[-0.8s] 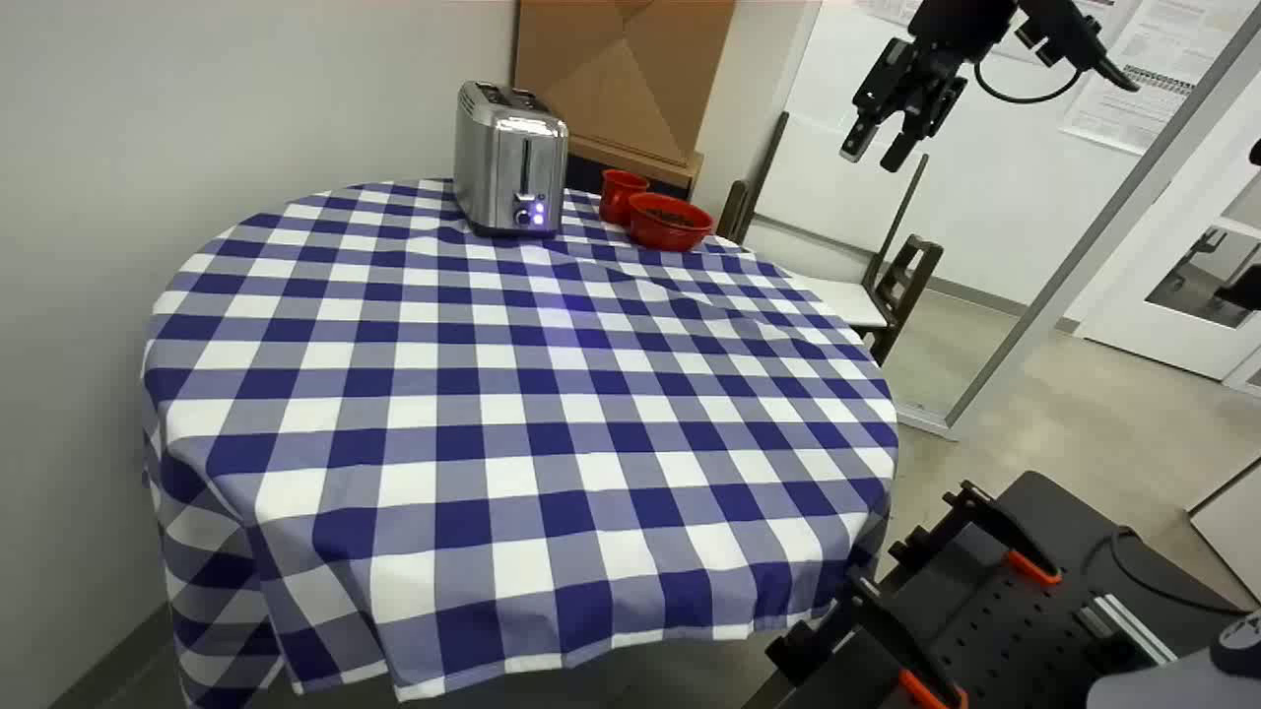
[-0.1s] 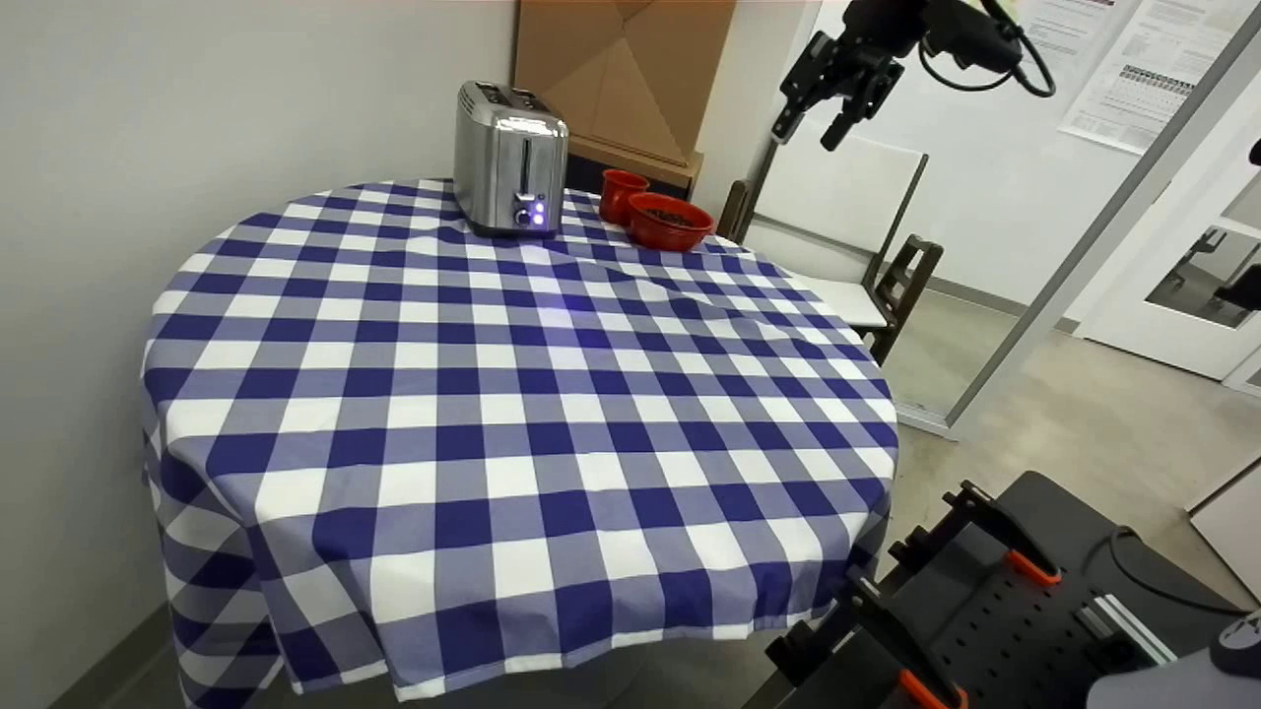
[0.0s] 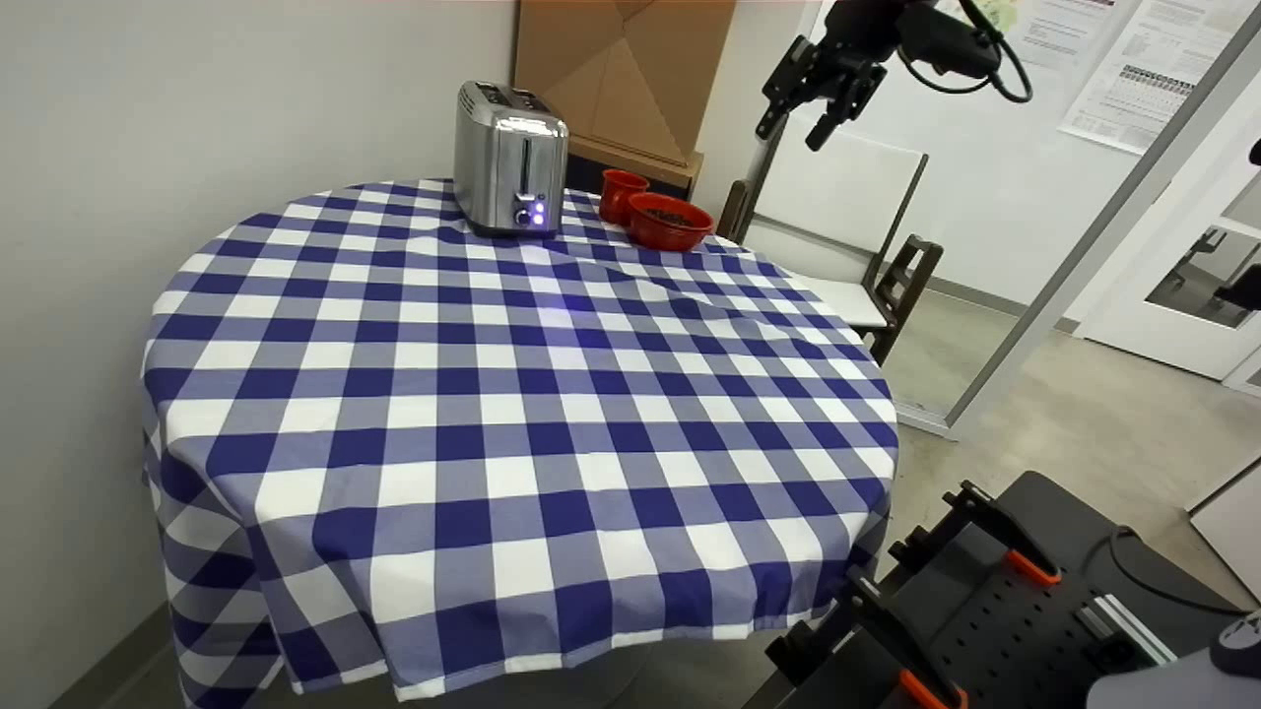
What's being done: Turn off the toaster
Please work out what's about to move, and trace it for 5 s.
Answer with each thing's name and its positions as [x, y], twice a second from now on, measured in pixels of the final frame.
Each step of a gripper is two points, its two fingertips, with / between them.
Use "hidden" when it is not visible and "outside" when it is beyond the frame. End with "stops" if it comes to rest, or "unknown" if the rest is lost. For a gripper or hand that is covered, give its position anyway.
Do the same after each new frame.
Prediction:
toaster lever: [526, 197] [526, 197] [526, 197] [526, 197] [526, 197] [526, 197] [526, 197] [526, 197] [528, 177] [530, 157] [530, 154]
gripper: [810, 146]/[764, 142] [722, 156]/[673, 154] [673, 164]/[625, 166] [644, 195]/[597, 199] [624, 219]/[578, 224] [607, 223]/[561, 227] [599, 219]/[553, 223] stops

